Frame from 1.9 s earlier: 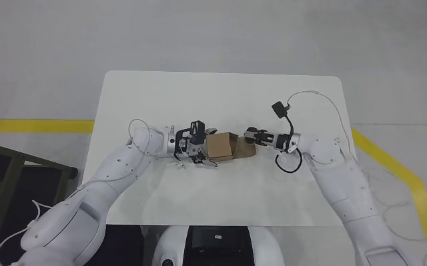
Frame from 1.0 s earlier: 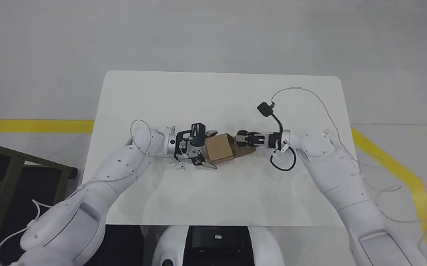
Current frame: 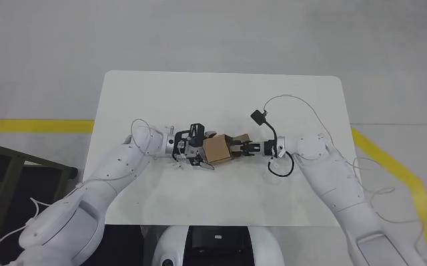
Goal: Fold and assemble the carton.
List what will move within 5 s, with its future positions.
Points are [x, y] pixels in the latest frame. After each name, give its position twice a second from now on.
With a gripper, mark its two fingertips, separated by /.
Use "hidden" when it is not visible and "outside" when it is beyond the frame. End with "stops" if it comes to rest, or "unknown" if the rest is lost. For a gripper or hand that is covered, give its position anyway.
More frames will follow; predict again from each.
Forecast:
brown cardboard carton: [221, 149] [218, 151] [217, 153] [217, 153] [216, 153] [216, 153] [216, 153] [217, 152] [218, 153] [216, 155] [215, 155]
robot's left gripper: [216, 132]/[213, 170] [206, 129]/[206, 167] [207, 127]/[204, 165] [212, 129]/[206, 168] [213, 129]/[207, 168] [213, 130]/[207, 169] [214, 132]/[207, 170] stops
robot's right gripper: [229, 149]/[229, 149] [226, 156]/[226, 156] [230, 155]/[231, 155] [234, 149]/[234, 149] [226, 152]/[226, 152] [221, 151]/[221, 151] [216, 152]/[216, 152] [231, 145]/[232, 145] [229, 154]/[229, 154] [223, 150]/[223, 150] [214, 152]/[214, 152]

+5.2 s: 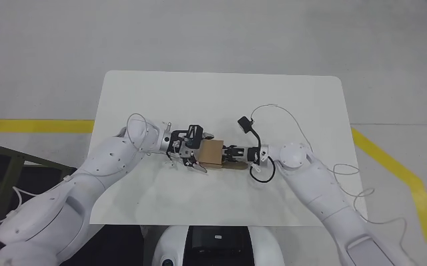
robot's right gripper: [213, 152]/[214, 152] [224, 151]/[224, 151] [241, 144]/[241, 144] [247, 148]/[254, 151] [239, 155]/[246, 159] [233, 153]/[243, 161] [226, 149]/[236, 155] [223, 144]/[230, 151] [220, 144]/[225, 153] [219, 146]/[222, 151] [222, 148]/[224, 151]

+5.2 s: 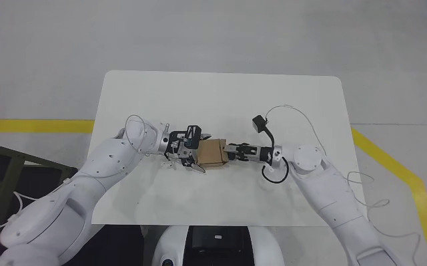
robot's left gripper: [210, 135]/[204, 173] [210, 135]/[204, 173] [211, 135]/[204, 173] [211, 135]/[204, 173] [210, 135]/[204, 173] [211, 135]/[204, 173] [211, 135]/[204, 173] [204, 131]/[199, 169] [178, 106]/[181, 149] [125, 65]/[145, 105] [122, 63]/[143, 103]
robot's right gripper: [223, 148]/[225, 150] [225, 147]/[227, 149] [222, 149]/[223, 150] [218, 150]/[219, 151] [226, 149]/[227, 149] [225, 155]/[225, 155] [220, 156]/[220, 156] [227, 145]/[233, 148] [228, 149]/[237, 149] [220, 168]/[233, 153] [213, 189]/[222, 172]

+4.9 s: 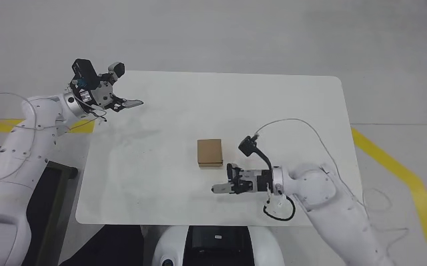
brown cardboard carton: [210, 154] [211, 147] [212, 143] [212, 141] [212, 141] [212, 141] [211, 140] [207, 137] [212, 128] [230, 110] [262, 92]
robot's right gripper: [213, 191]/[224, 172] [199, 186]/[212, 173] [204, 165]/[222, 147] [214, 161]/[237, 131] [209, 165]/[231, 132] [206, 162]/[227, 130] [206, 158]/[226, 130] [205, 151]/[221, 130] [208, 147]/[221, 126] [242, 122]/[240, 110] [291, 94]/[259, 95]

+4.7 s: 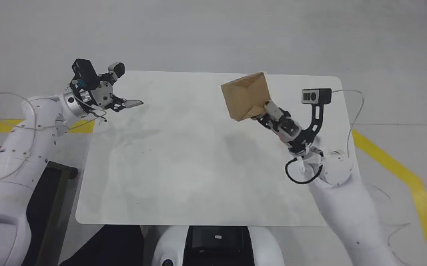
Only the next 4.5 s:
brown cardboard carton: [246, 97] [273, 89] [267, 100] [261, 110] [255, 120] [247, 123] [244, 125] stops
robot's right gripper: [266, 104]/[249, 102] [304, 96]/[265, 97] [267, 125]/[248, 120] [238, 137]/[249, 126] [250, 125]/[271, 117] [240, 131]/[261, 120] [235, 136]/[258, 123] [234, 134]/[265, 114] [272, 111]/[307, 97] [306, 93]/[349, 86]

